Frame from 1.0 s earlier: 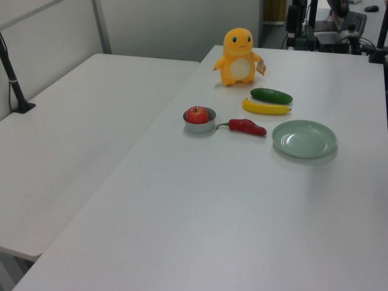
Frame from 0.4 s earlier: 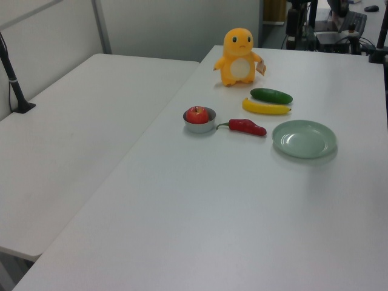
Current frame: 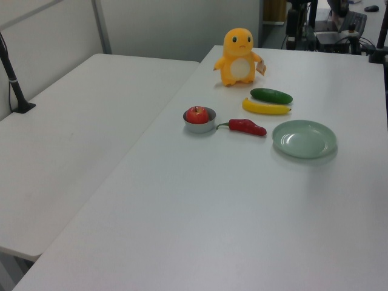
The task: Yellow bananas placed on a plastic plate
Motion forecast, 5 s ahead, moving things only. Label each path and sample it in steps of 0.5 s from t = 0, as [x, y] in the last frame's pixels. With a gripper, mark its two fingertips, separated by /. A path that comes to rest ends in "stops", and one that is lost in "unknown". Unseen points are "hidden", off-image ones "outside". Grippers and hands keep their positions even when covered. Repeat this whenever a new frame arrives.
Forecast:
gripper: [297, 41]/[291, 50] [297, 41]/[291, 50] [297, 41]/[291, 50] [297, 42]/[291, 50] [294, 44]/[291, 53] [271, 54]/[267, 64] [259, 73]/[254, 83] [257, 90]/[252, 103] [257, 100]/[253, 113] [258, 103]/[255, 115] [257, 108]/[256, 113]

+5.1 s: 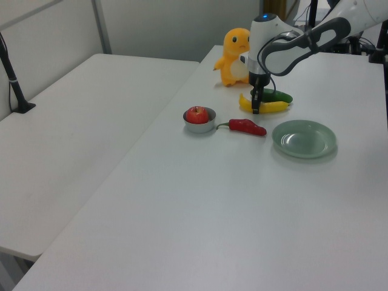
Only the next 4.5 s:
yellow banana: [263, 107] [267, 97] [292, 79] [314, 88] [315, 119] [307, 136] [304, 141] stops
gripper: [257, 108]/[256, 113] [261, 98]/[260, 103] [287, 82]/[286, 86] [310, 94]/[311, 98] [308, 124]/[308, 129] [299, 141]/[298, 146] [297, 143]/[295, 150] [297, 133]/[293, 148] [291, 82]/[285, 95] [306, 39]/[298, 48]

